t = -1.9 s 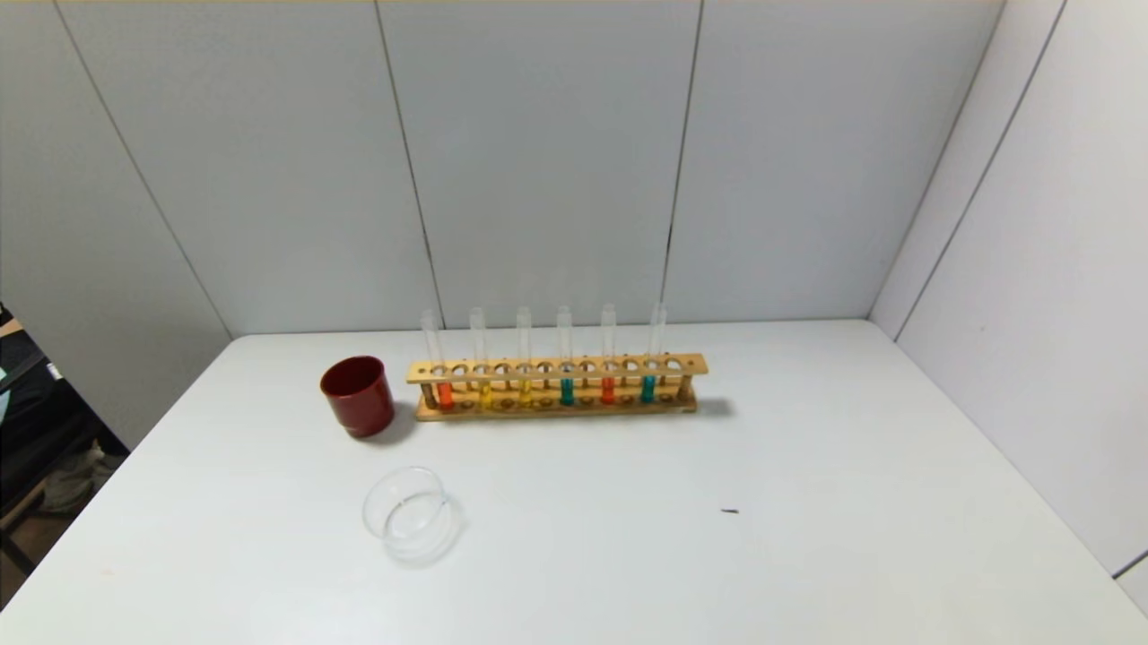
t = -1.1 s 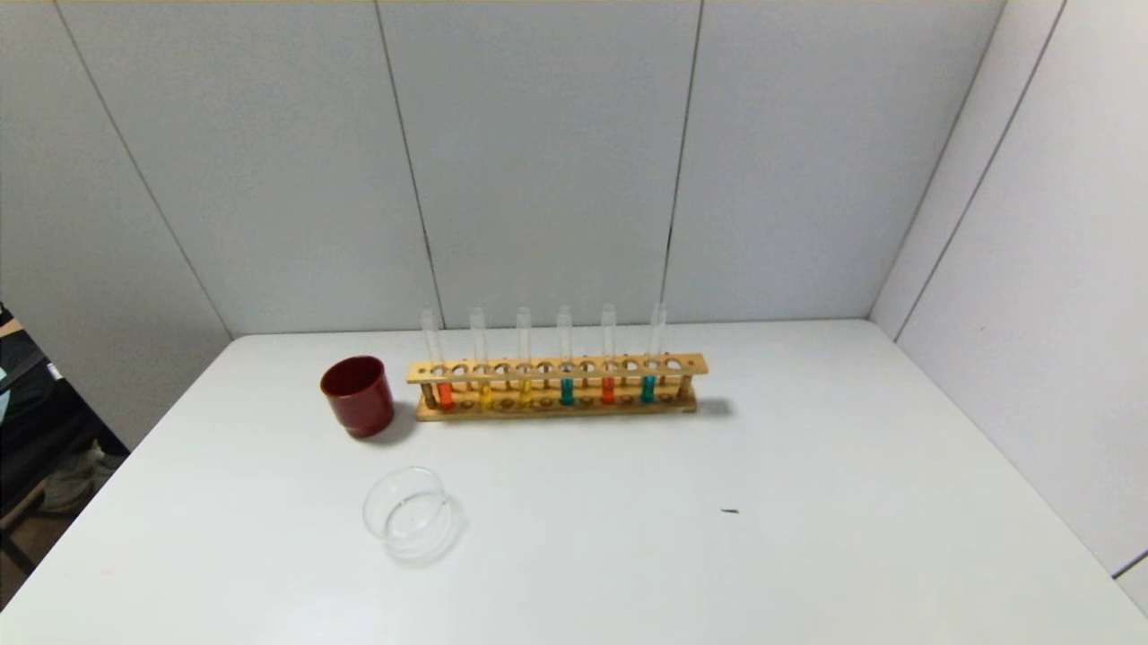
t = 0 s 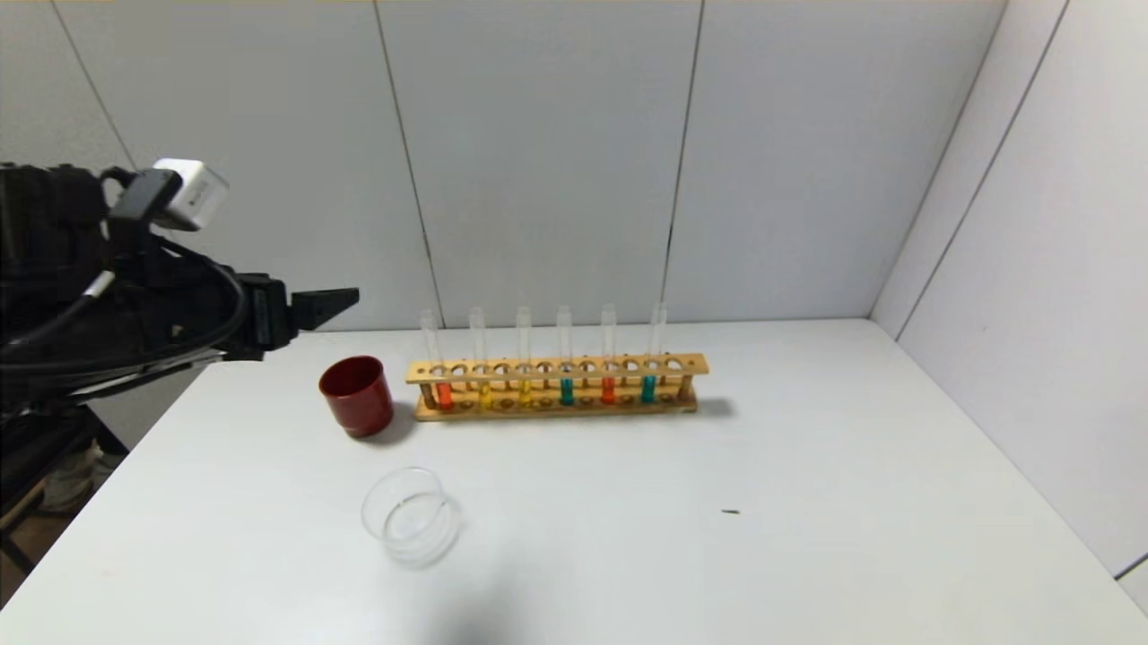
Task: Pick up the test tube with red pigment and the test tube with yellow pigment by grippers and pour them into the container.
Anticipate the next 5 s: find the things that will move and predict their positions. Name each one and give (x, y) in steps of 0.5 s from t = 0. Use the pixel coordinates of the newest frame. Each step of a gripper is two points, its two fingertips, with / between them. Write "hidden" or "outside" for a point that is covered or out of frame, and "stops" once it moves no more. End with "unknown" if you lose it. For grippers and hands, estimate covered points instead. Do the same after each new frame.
test tube with red pigment: (438, 362) (438, 362) (438, 362) (438, 362) (438, 361) (434, 336) (407, 277) (362, 294) (334, 360) (314, 379) (327, 380)
robot's left gripper: (275, 286)/(354, 297) (354, 318)/(421, 326) (381, 331)/(443, 339) (396, 328)/(453, 334) (428, 336)/(445, 338) (435, 325)/(444, 327) (411, 218)/(421, 220) (377, 276)/(386, 283) (366, 342)/(371, 355) (352, 396)/(352, 410) (362, 393)/(360, 407)

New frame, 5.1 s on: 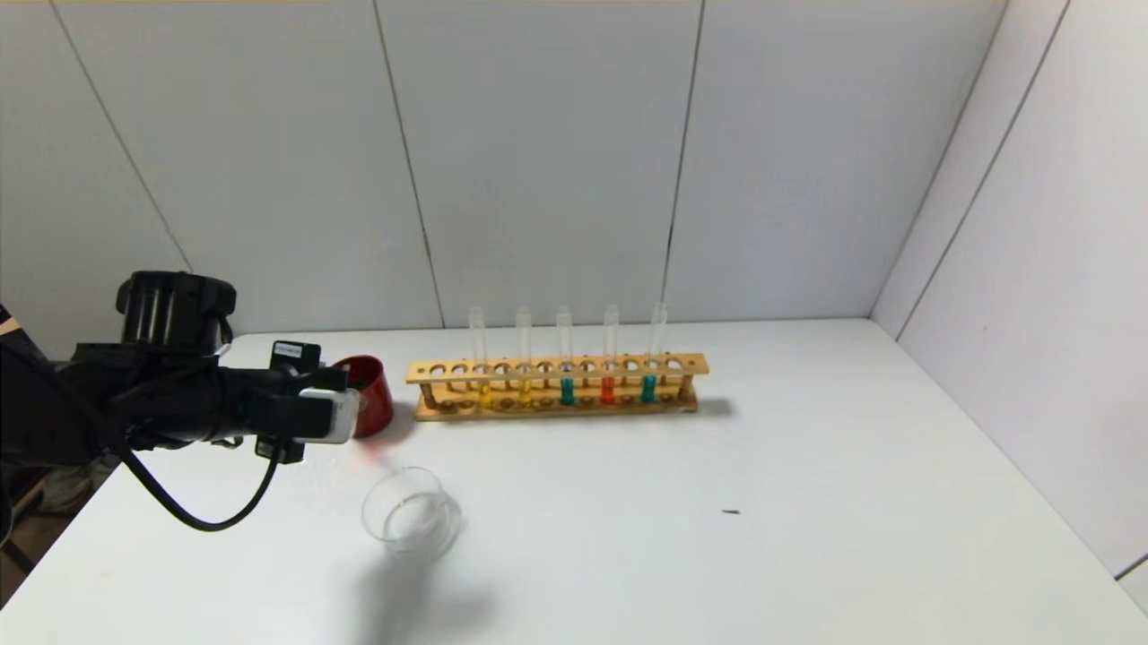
test tube with red pigment: (330, 380) (328, 380) (336, 378) (347, 376) (357, 374) (364, 373) (371, 372) (373, 369) (369, 364) (364, 359) (352, 342)
robot's left gripper: (362, 394)/(360, 407) (359, 393)/(356, 406) (362, 393)/(357, 405) (372, 395)/(366, 407) (383, 396)/(376, 407) (392, 404)/(385, 413) (395, 399)/(387, 408) (396, 394)/(388, 402) (393, 376)/(384, 383) (388, 377)/(380, 384) (376, 392)/(371, 404)

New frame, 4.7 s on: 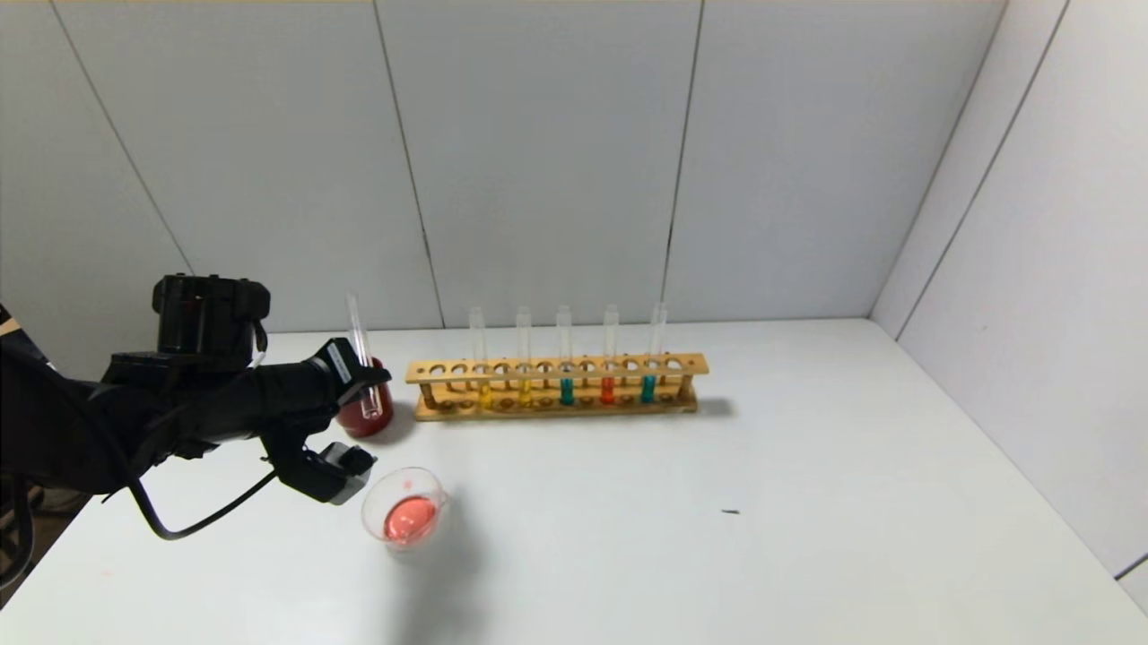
test tube with red pigment: (362, 357) (344, 330) (325, 303) (316, 293) (327, 318) (339, 339) (354, 355) (365, 366) stops
robot's left gripper: (385, 383)/(377, 391) (365, 376)/(365, 390) (341, 243)/(352, 251) (315, 263)/(326, 267) (333, 292)/(343, 295) (344, 311)/(353, 314) (357, 329)/(366, 332) (348, 336)/(381, 348) (326, 307)/(384, 328) (379, 294)/(439, 324) (425, 319)/(481, 347)

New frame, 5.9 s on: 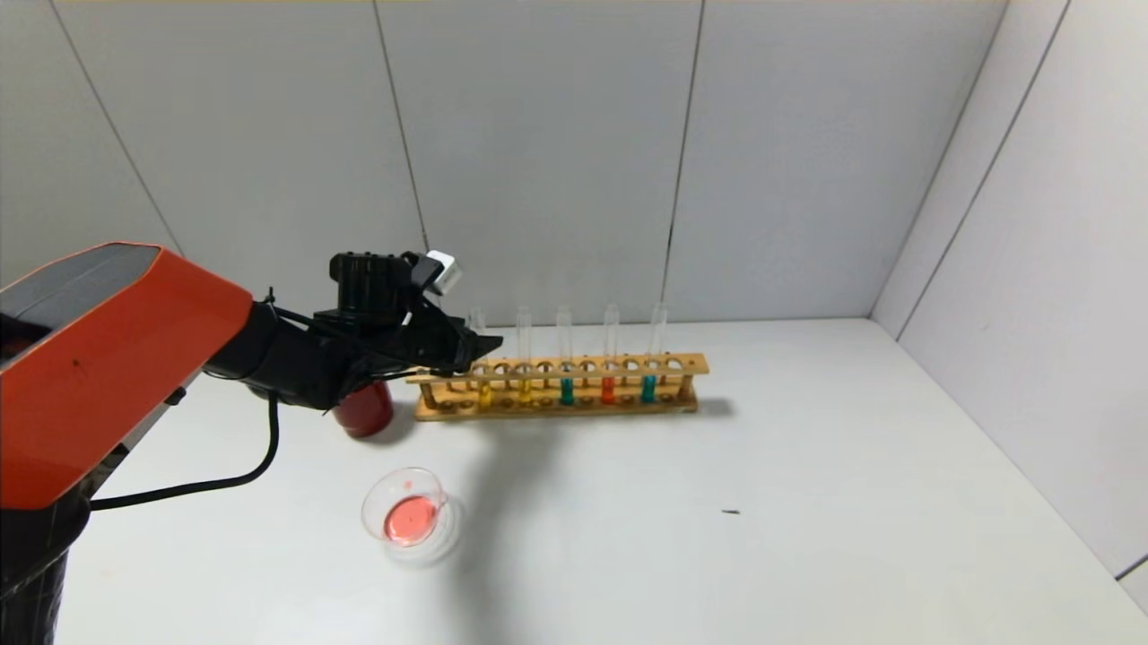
test tube with yellow pigment: (481, 358) (480, 352) (470, 314) (442, 257) (381, 308) (352, 363) (344, 398) (336, 399) (337, 395) (340, 391) (352, 383)
robot's left gripper: (466, 325)/(501, 340) (485, 327)/(494, 330) (484, 294)/(494, 298) (457, 205)/(468, 211) (396, 306)/(403, 319) (387, 365)/(387, 380) (385, 402)/(383, 416) (366, 408)/(361, 421) (364, 413)/(358, 425) (370, 410)/(362, 421) (379, 404)/(371, 414)

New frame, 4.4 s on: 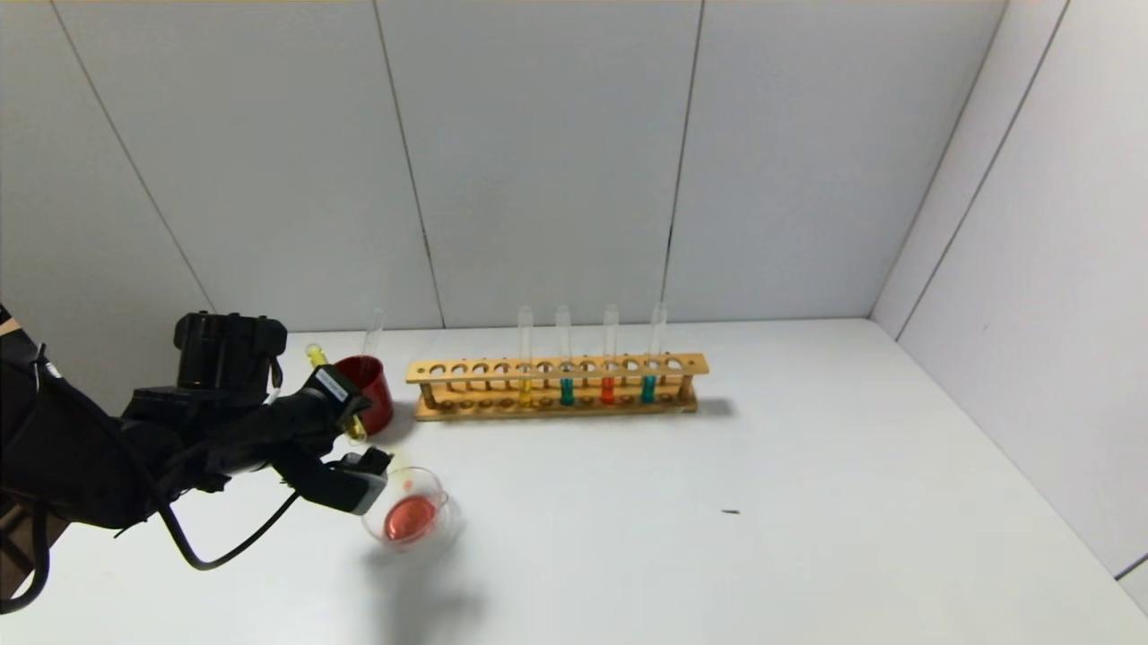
test tube with yellow pigment: (337, 392) (350, 385) (358, 375) (361, 365) (338, 352) (314, 340) (295, 328) (313, 317) (340, 329) (354, 352) (358, 362)
robot's left gripper: (368, 410)/(361, 421) (377, 404)/(368, 413) (387, 396)/(378, 404) (390, 386)/(381, 394) (385, 375)/(375, 383) (370, 368)/(363, 378) (312, 307)/(320, 321) (339, 274)/(352, 279) (347, 306)/(359, 309) (357, 325)/(371, 330) (333, 322)/(389, 338)

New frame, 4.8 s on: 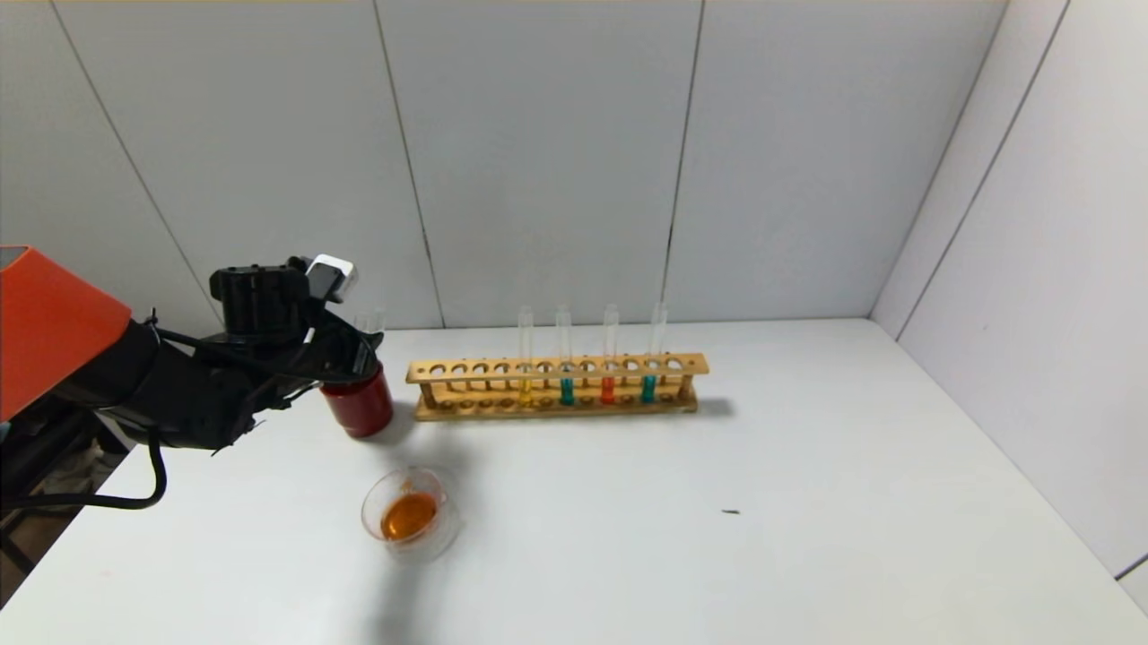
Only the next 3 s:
robot's left gripper: (344, 326)/(381, 337) (316, 298)/(387, 319) (198, 238)/(300, 265) outside/(77, 397) outside outside outside

